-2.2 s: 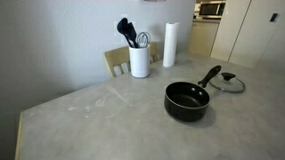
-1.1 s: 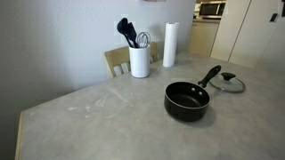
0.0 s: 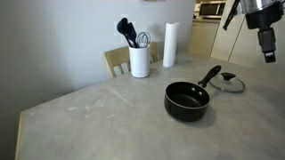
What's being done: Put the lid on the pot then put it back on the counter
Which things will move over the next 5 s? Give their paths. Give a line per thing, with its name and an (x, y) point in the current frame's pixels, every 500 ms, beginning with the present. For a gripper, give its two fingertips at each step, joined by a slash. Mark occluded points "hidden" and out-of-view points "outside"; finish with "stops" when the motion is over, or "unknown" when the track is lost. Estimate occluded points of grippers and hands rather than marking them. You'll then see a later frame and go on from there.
glass lid with black knob: (228, 83) (228, 83) (228, 83) (228, 83) (228, 83) (227, 83) (226, 81) (227, 74) (228, 66) (224, 56) (221, 47)
gripper: (268, 52)/(270, 61) (258, 53)/(258, 62) (246, 59)/(245, 66) (243, 63)/(243, 70) (235, 64)/(236, 72) (229, 71)/(229, 79) (226, 74)/(225, 79) (223, 75)/(222, 78) (227, 60)/(226, 64) (226, 45)/(225, 50) (219, 40)/(218, 44)

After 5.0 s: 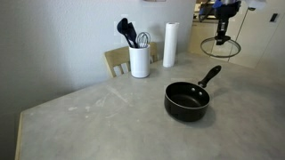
glass lid with black knob: (221, 47) (210, 54) (199, 63) (191, 75) (193, 85) (192, 87) (191, 85) (192, 86) (192, 89) (191, 93) (190, 94)
gripper: (219, 40)/(218, 44) (208, 46)/(208, 50) (196, 55)/(197, 60) (184, 66)/(184, 72) (189, 75)/(189, 81) (190, 78)/(190, 85) (189, 76)/(188, 81) (189, 77)/(189, 82) (190, 79)/(191, 84) (187, 84)/(188, 89) (186, 84)/(188, 90)

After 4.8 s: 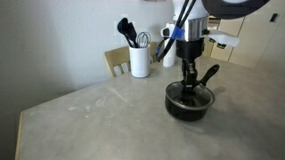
gripper: (186, 85)/(188, 91) (186, 84)/(188, 89) (186, 84)/(187, 89) (185, 83)/(187, 89) (185, 79)/(188, 92) (186, 73)/(189, 86) (187, 71)/(190, 83) (188, 73)/(192, 85) (187, 78)/(193, 90) (186, 82)/(192, 93) (187, 85)/(190, 90)

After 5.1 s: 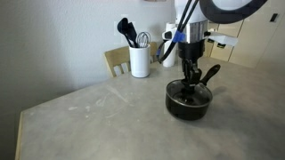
glass lid with black knob: (189, 92) (195, 89) (197, 83) (203, 71) (210, 59) (220, 49) (232, 49) (235, 57) (229, 65) (223, 74) (221, 76)
black saucepan: (190, 97) (195, 95) stops
gripper: (187, 84)/(191, 90) (193, 82)/(196, 87) (195, 75)/(199, 79) (194, 65)/(198, 70) (207, 50)/(209, 54) (218, 43)/(220, 46) (237, 40)/(239, 44) (233, 56)/(234, 59) (225, 63)/(226, 66) (222, 70)/(223, 74) (221, 72)/(222, 75)

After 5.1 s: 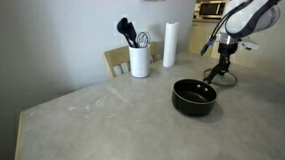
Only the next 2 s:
gripper: (221, 72)/(222, 75) (220, 71)/(222, 75) (220, 58)/(222, 66) (221, 45)/(222, 54) (220, 41)/(221, 50)

